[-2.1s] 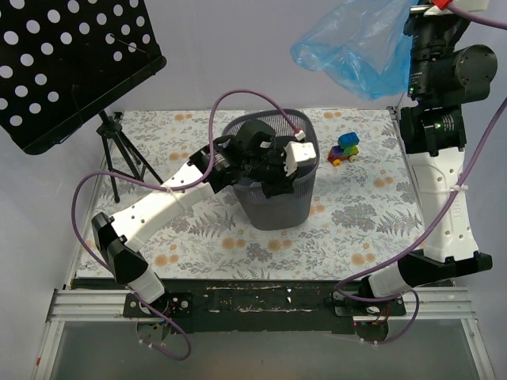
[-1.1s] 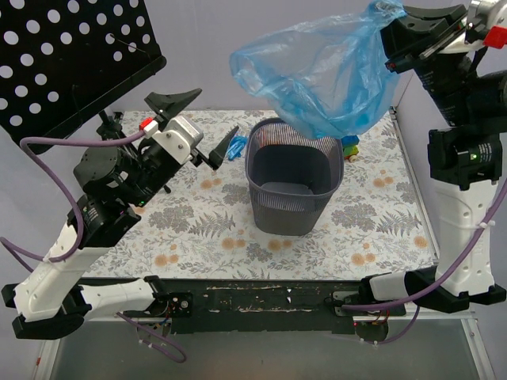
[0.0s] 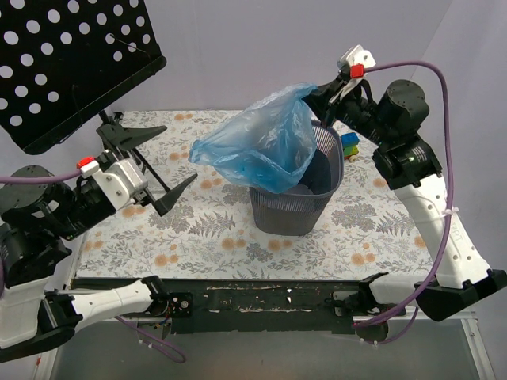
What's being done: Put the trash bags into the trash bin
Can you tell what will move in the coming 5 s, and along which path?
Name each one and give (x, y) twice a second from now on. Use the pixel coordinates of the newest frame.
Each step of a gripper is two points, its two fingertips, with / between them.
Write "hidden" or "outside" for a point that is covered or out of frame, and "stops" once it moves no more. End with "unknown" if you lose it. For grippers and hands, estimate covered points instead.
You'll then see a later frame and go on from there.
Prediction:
large translucent blue trash bag: (260, 141) (287, 150) (295, 146) (300, 143) (300, 146) (298, 153) (296, 150) (294, 150) (290, 149) (287, 147) (286, 147)
robot's left gripper: (170, 125)/(201, 171) (266, 113)/(289, 147) (253, 65)/(289, 98) (246, 88)/(274, 108) (258, 128)/(272, 144) (246, 129)/(247, 130) (250, 111)/(252, 111) (251, 117)/(252, 117) (243, 146)/(244, 146) (221, 152)/(234, 161) (233, 106)/(245, 126)
robot's right gripper: (299, 91)/(299, 91) (327, 115)/(327, 115) (351, 100)/(351, 100) (346, 93)/(346, 93) (348, 94)/(348, 94) (352, 122)/(352, 122) (355, 124)/(355, 124) (351, 127)/(352, 127) (344, 154)/(346, 153) (351, 168)/(361, 159) (331, 125)/(341, 109)

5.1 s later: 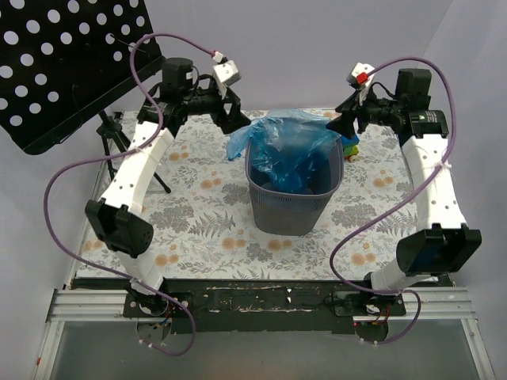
large translucent blue trash bag: (286, 147) (286, 147) (286, 147) (291, 149) (295, 154) (288, 162) (280, 168) (275, 170) stops
robot's left gripper: (241, 102)/(252, 122) (284, 115)/(289, 139) (287, 116)/(290, 131) (273, 137)/(273, 139) (266, 175)/(266, 178) (258, 198)/(257, 200) (243, 205)/(244, 209) (225, 200)/(236, 229) (220, 176)/(240, 189) (219, 170)/(239, 183) (227, 174)/(245, 187)
robot's right gripper: (325, 125)/(334, 109) (309, 119)/(309, 119) (320, 117)/(320, 117) (324, 145)/(324, 145) (334, 178)/(334, 178) (336, 198)/(336, 198) (338, 205)/(338, 205) (343, 157)/(357, 139) (281, 153)/(289, 132) (278, 166)/(285, 150) (300, 152)/(300, 152)

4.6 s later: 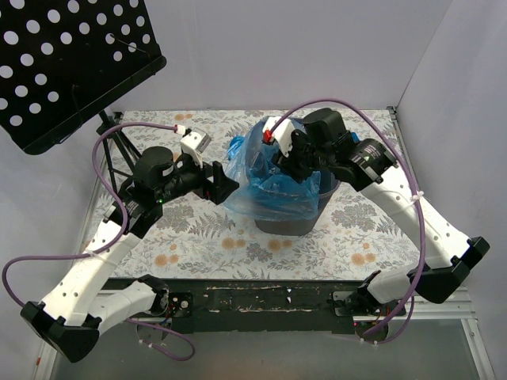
large translucent blue trash bag: (274, 170) (276, 169) (292, 164) (293, 167) (294, 171) (290, 168) (290, 160) (291, 152) (290, 149) (289, 160) (290, 172)
gray mesh trash bin: (293, 176) (293, 176) (293, 176) (293, 176) (293, 176) (293, 176) (293, 175) (292, 175) (292, 174) (294, 181) (299, 191)
robot's left gripper: (219, 171)/(239, 183) (231, 174)/(248, 187) (237, 177)/(253, 191) (233, 157)/(251, 174) (255, 120)/(270, 143) (269, 105)/(278, 128) (275, 114)/(280, 135) (274, 110)/(275, 112) (272, 100)/(273, 102) (254, 125)/(264, 134) (242, 158)/(257, 164)
robot's right gripper: (281, 170)/(287, 158) (315, 145)/(315, 145) (357, 150)/(357, 150) (356, 171)/(356, 171) (355, 182)/(355, 182) (350, 147)/(350, 147) (358, 134)/(358, 134) (353, 126)/(353, 126) (347, 128)/(347, 128) (338, 153)/(338, 153) (337, 167)/(337, 167)

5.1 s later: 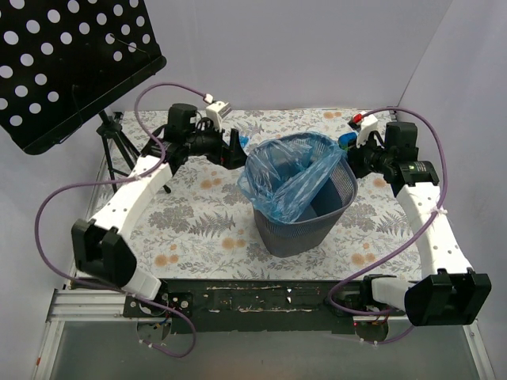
large translucent blue trash bag: (291, 175) (291, 175) (292, 175) (292, 175) (294, 178) (291, 175) (281, 170) (276, 154) (273, 142) stops
gray mesh trash bin: (300, 194) (300, 194) (300, 194) (300, 194) (298, 196) (291, 195) (282, 189) (274, 174) (272, 166) stops
robot's left gripper: (233, 153)/(251, 161) (236, 148)/(250, 171) (284, 159)/(295, 182) (309, 194)/(309, 196) (323, 220)/(323, 222) (302, 212)/(302, 214) (286, 221)/(286, 223) (262, 196)/(262, 198) (264, 173)/(265, 175) (269, 167)/(270, 169) (270, 166)/(271, 168)
robot's right gripper: (340, 164)/(340, 164) (355, 159)/(365, 151) (347, 168)/(354, 156) (348, 168)/(348, 168) (348, 198)/(348, 198) (332, 210)/(332, 210) (324, 206)/(324, 206) (331, 170)/(336, 162) (319, 172)/(324, 158) (322, 159)/(325, 152) (319, 162)/(324, 148)

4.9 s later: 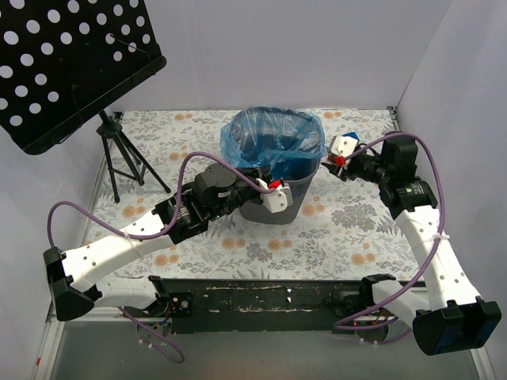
large translucent blue trash bag: (273, 143) (274, 150) (276, 157) (276, 157) (276, 154) (276, 154) (276, 154) (276, 154) (276, 154) (276, 155) (273, 158)
robot's left gripper: (270, 166)/(270, 168) (272, 167)/(272, 169) (273, 202)/(272, 204) (264, 202)/(265, 221) (209, 134)/(236, 157) (221, 121)/(237, 122) (239, 133)/(252, 135) (246, 140)/(248, 140) (217, 126)/(233, 130) (217, 130)/(232, 133) (204, 138)/(218, 139)
robot's right gripper: (320, 162)/(326, 149) (322, 162)/(322, 162) (325, 183)/(325, 183) (323, 186)/(323, 186) (336, 172)/(346, 160) (331, 144)/(343, 132) (331, 145)/(343, 133) (332, 148)/(343, 137) (302, 132)/(311, 118) (254, 149)/(258, 143) (226, 138)/(229, 133)

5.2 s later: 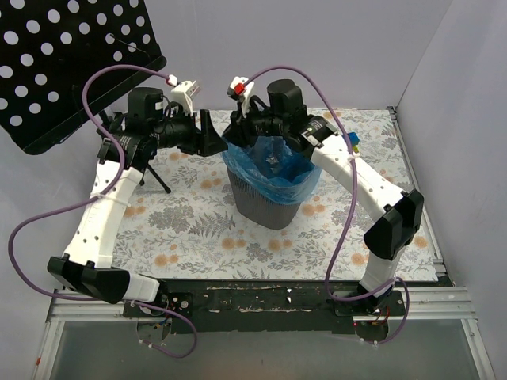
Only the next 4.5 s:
large translucent blue trash bag: (272, 160) (272, 162) (275, 172) (280, 175) (286, 179) stops
gray mesh trash bin: (271, 170) (272, 172) (276, 181) (281, 184) (286, 187) stops
robot's left gripper: (212, 142)/(227, 145) (214, 141)/(228, 143) (225, 144)/(226, 144) (229, 152)/(230, 152) (241, 166)/(241, 166) (239, 182)/(240, 182) (239, 182)/(239, 182) (239, 180)/(240, 180) (239, 181)/(239, 181) (234, 182)/(239, 178)
robot's right gripper: (220, 139)/(223, 134) (216, 142)/(221, 134) (216, 134)/(223, 122) (252, 150)/(259, 137) (285, 160)/(293, 148) (284, 172)/(289, 159) (291, 187)/(294, 174) (283, 176)/(286, 162) (283, 206)/(284, 194) (284, 176)/(288, 159)

